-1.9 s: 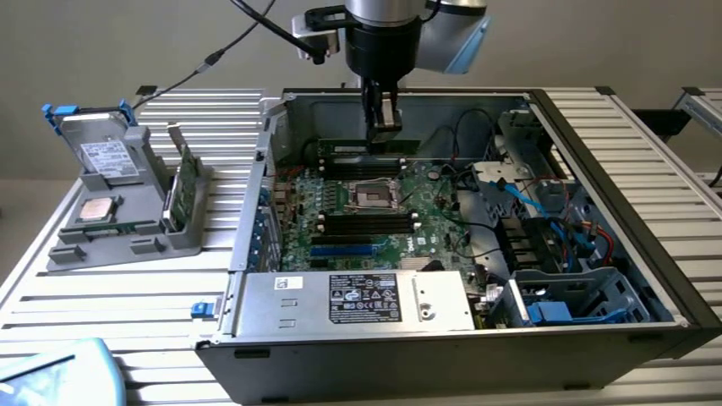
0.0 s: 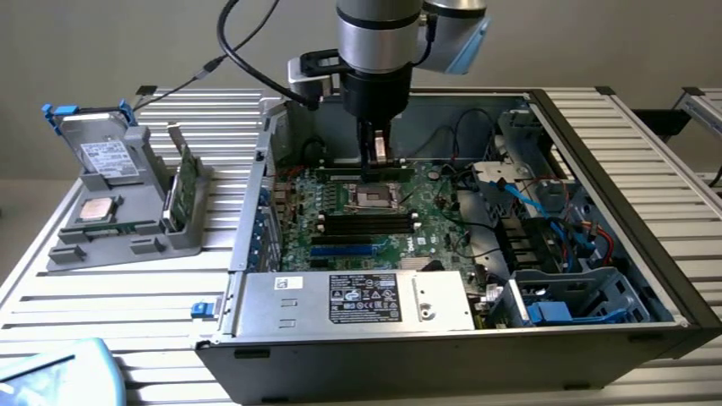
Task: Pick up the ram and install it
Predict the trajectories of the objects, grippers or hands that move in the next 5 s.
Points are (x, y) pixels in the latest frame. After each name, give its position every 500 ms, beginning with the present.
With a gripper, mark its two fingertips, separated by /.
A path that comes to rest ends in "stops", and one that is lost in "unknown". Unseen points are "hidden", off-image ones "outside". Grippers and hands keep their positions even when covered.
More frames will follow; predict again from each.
green RAM stick: (364, 175) (366, 178) (367, 182) (367, 184) (368, 186) (370, 188) (371, 189) (368, 192) (368, 195) (368, 199) (368, 203)
gripper: (369, 174)/(370, 177) (371, 178)/(371, 181) (371, 181)/(372, 184) (372, 184)/(373, 187) (377, 188)/(377, 190) (377, 188)/(377, 190) (376, 188)/(377, 191) (373, 191)/(374, 193) (373, 193)/(374, 196) (373, 197)/(373, 199) (373, 203)/(373, 206)

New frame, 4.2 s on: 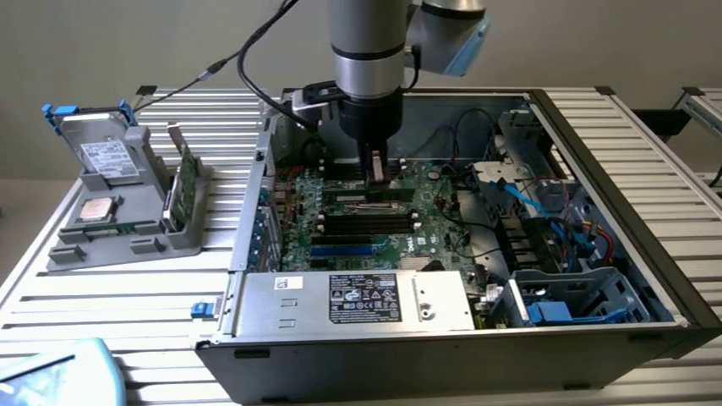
green RAM stick: (368, 196) (368, 201) (368, 205) (368, 209) (368, 213) stops
gripper: (373, 195)/(373, 197) (373, 199)/(373, 202) (373, 206)/(373, 209) (374, 211)/(374, 214) (374, 213)/(374, 216) stops

